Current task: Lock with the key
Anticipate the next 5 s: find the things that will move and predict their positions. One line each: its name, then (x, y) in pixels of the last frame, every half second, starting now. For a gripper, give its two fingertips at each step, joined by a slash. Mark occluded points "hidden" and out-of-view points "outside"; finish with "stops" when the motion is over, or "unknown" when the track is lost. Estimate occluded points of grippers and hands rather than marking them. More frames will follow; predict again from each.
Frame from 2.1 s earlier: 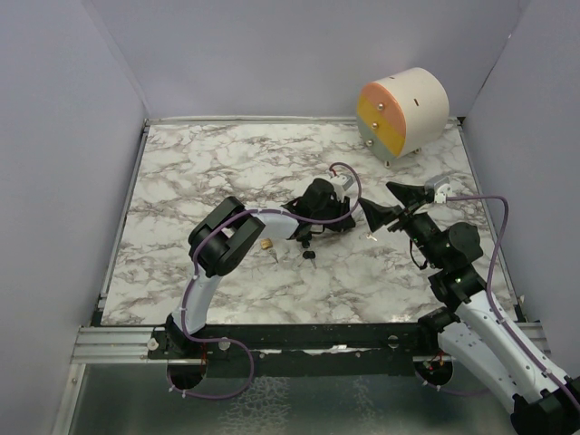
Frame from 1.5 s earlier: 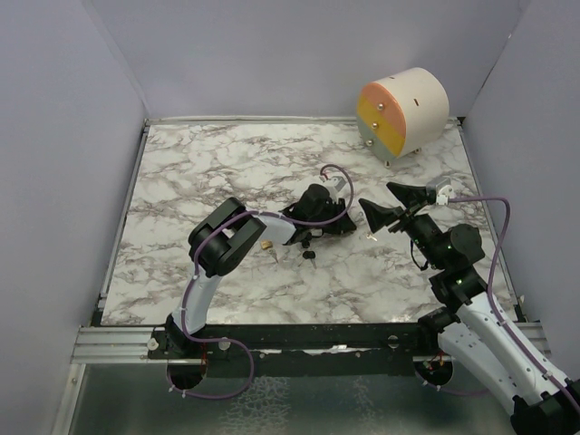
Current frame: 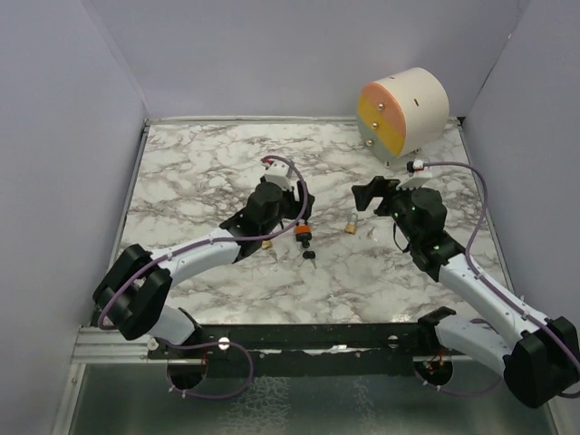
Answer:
orange padlock: (303, 230) (303, 230) (303, 230) (303, 230) (303, 230) (303, 230) (303, 230) hidden hidden hidden (327, 189)
black-headed keys: (307, 254) (307, 254) (307, 254) (307, 254) (307, 254) (307, 254) (307, 254) (308, 253) (309, 252) (313, 243) hidden
robot's left gripper: (291, 193)/(313, 197) (244, 195)/(265, 193) (222, 196)/(243, 192) (222, 198)/(242, 194) (224, 200)/(244, 196) (226, 201)/(246, 197) (227, 201)/(246, 196) (228, 200)/(247, 196) (228, 200)/(247, 196) (227, 196)/(246, 192) (230, 180)/(247, 178)
robot's right gripper: (355, 185)/(385, 186) (326, 203)/(351, 197) (293, 213)/(321, 203) (292, 230)/(319, 220) (292, 232)/(317, 223) (292, 237)/(315, 228) (294, 237)/(316, 228) (298, 235)/(309, 231) (298, 233)/(310, 227) (295, 202)/(307, 193) (323, 200)/(332, 186)

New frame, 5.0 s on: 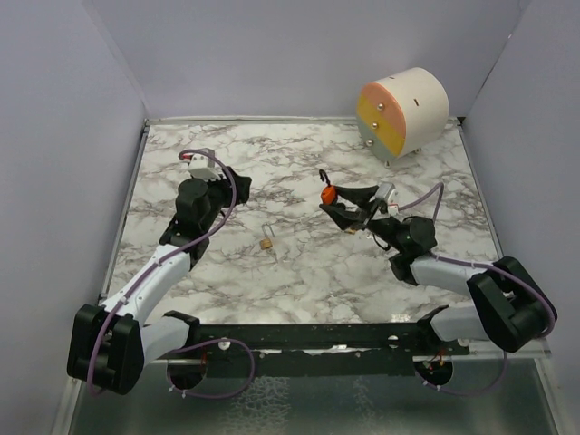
orange padlock: (327, 189) (317, 206) (321, 218) (317, 223) (319, 221) (320, 221) (320, 220) (317, 209) (314, 196) stops
black-headed keys: hidden hidden (332, 242) (325, 244) (330, 242) (331, 242) (331, 241) (326, 231) (320, 220) stops
robot's left gripper: (233, 179)/(250, 178) (262, 171)/(272, 179) (291, 197)/(294, 214) (294, 200)/(296, 214) (303, 208)/(304, 220) (309, 207)/(309, 217) (309, 206)/(310, 210) (310, 196)/(310, 198) (308, 185)/(309, 186) (315, 188)/(315, 189) (311, 190)/(311, 192)
robot's right gripper: (321, 202)/(330, 188) (317, 218)/(320, 201) (319, 230)/(322, 213) (318, 235)/(318, 218) (319, 234)/(320, 216) (319, 235)/(320, 217) (319, 233)/(320, 215) (315, 221)/(319, 203) (306, 207)/(316, 191) (304, 202)/(316, 188) (301, 204)/(312, 189)

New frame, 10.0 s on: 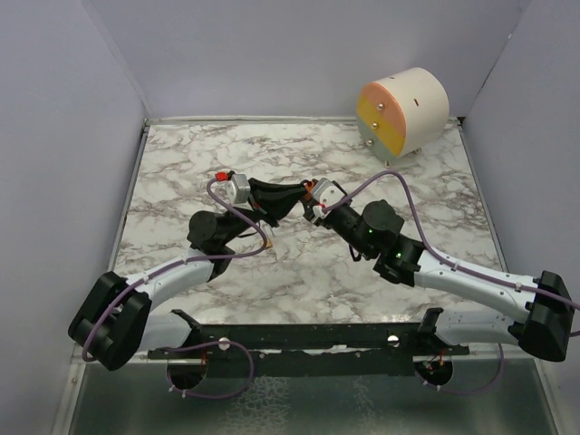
orange padlock: (310, 188) (312, 185) (314, 183) (315, 180) (312, 177) (292, 178) (287, 172) (302, 182) (312, 187) stops
black-headed keys: (311, 214) (312, 211) (313, 208) (315, 206) (315, 201) (295, 199) (291, 193) (306, 203) (316, 209) (318, 212) (313, 212)
robot's left gripper: (307, 191)/(308, 192) (306, 188)/(307, 189) (313, 185)/(314, 186) (313, 176)/(314, 177) (310, 168)/(311, 169) (291, 168)/(292, 169) (283, 160)/(284, 161) (305, 177)/(305, 178) (313, 180)/(314, 181) stops
robot's right gripper: (297, 194)/(309, 180) (296, 191)/(307, 177) (301, 187)/(314, 174) (302, 183)/(316, 170) (296, 186)/(319, 166) (288, 191)/(318, 166) (337, 176)/(352, 162) (337, 202)/(339, 184) (324, 213)/(325, 197) (318, 208)/(318, 195) (315, 204)/(315, 202)

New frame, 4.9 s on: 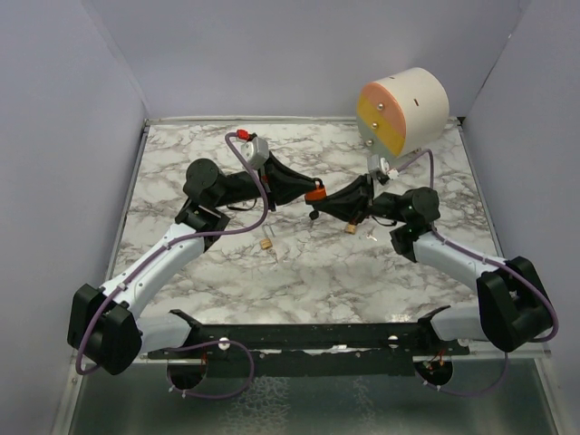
orange padlock: (315, 191) (310, 190) (305, 190) (286, 189) (269, 181) (258, 175) (283, 207) (295, 221) (303, 219) stops
black-headed keys: (314, 213) (308, 210) (303, 211) (299, 213) (295, 219) (305, 215) (318, 207) (320, 219) (323, 229) (320, 229) (317, 225)
robot's left gripper: (316, 182)/(316, 184) (313, 177)/(314, 179) (302, 176)/(303, 178) (280, 175)/(282, 177) (243, 164)/(245, 165) (251, 164)/(252, 165) (282, 200)/(284, 200) (295, 213)/(296, 214) (302, 209)/(303, 210) (300, 207)/(301, 208) (289, 201)/(309, 209)
robot's right gripper: (315, 204)/(315, 202) (307, 205)/(307, 203) (306, 202)/(306, 199) (297, 201)/(297, 199) (299, 219)/(300, 217) (311, 209)/(313, 208) (322, 206)/(323, 206) (321, 214)/(323, 214) (320, 223)/(321, 223) (315, 219)/(316, 218) (316, 212)/(318, 212)

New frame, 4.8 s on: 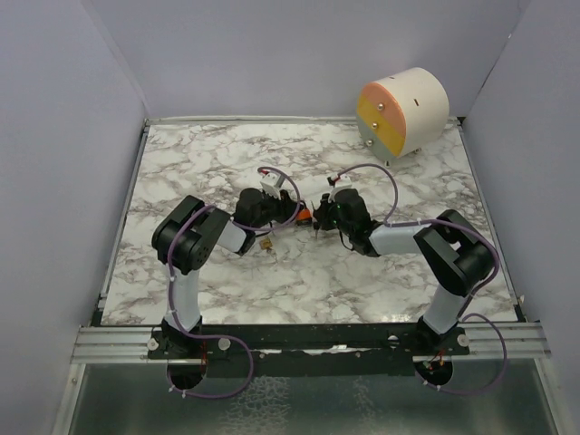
long-shackle brass padlock: (266, 239) (266, 239) (266, 239) (266, 239) (266, 239) hidden hidden hidden (275, 200) (303, 183) (306, 189)
robot's left gripper: (298, 203)/(303, 205) (288, 200)/(308, 209) (273, 186)/(297, 195) (234, 192)/(261, 193) (204, 200)/(232, 194) (203, 203)/(231, 197) (204, 204)/(232, 198) (204, 205)/(232, 199) (204, 204)/(232, 198) (214, 182)/(242, 182) (241, 167)/(265, 178)
robot's right gripper: (315, 213)/(317, 213) (314, 210)/(319, 209) (304, 196)/(324, 192) (285, 221)/(297, 213) (265, 241)/(278, 230) (261, 250)/(276, 239) (261, 248)/(273, 239) (264, 245)/(271, 240) (270, 222)/(276, 217) (302, 193)/(309, 187) (308, 199)/(313, 191)

